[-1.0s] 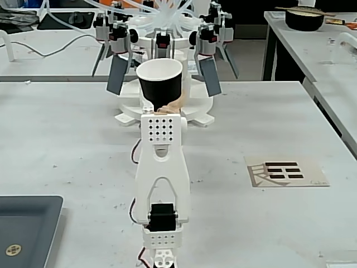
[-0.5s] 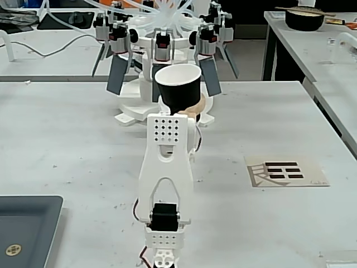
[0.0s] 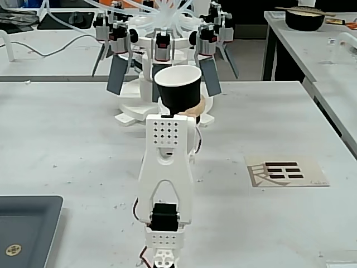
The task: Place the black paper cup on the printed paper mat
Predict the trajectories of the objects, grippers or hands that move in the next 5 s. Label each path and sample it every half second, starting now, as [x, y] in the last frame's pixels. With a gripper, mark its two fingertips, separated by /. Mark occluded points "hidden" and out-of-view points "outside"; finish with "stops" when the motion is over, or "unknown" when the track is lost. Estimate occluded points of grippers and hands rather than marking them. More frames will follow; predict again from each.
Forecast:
black paper cup: [178, 93] [178, 93] [177, 99] [189, 113] [216, 116] [244, 121] [266, 117] [281, 123] [285, 131] [285, 139] [284, 145]
gripper: [184, 104]/[183, 104] [183, 104]/[182, 104] [182, 110]/[180, 110] [193, 123]/[191, 123] [221, 130]/[218, 130] [248, 126]/[245, 125] [266, 122]/[264, 121] [284, 127]/[281, 127] [286, 135]/[284, 135] [286, 143]/[284, 142] [284, 148]/[283, 147]

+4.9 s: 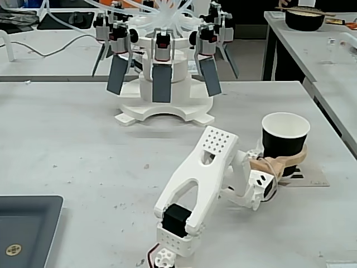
gripper: [284, 148]/[283, 147] [285, 147]/[275, 143] [291, 146]/[265, 137] [289, 140]/[259, 129] [282, 130]/[253, 120] [262, 116]/[246, 112] [214, 102]/[206, 101] [172, 101]/[164, 101] [171, 97]/[164, 97] [174, 96]/[168, 96] [174, 93]/[169, 93]

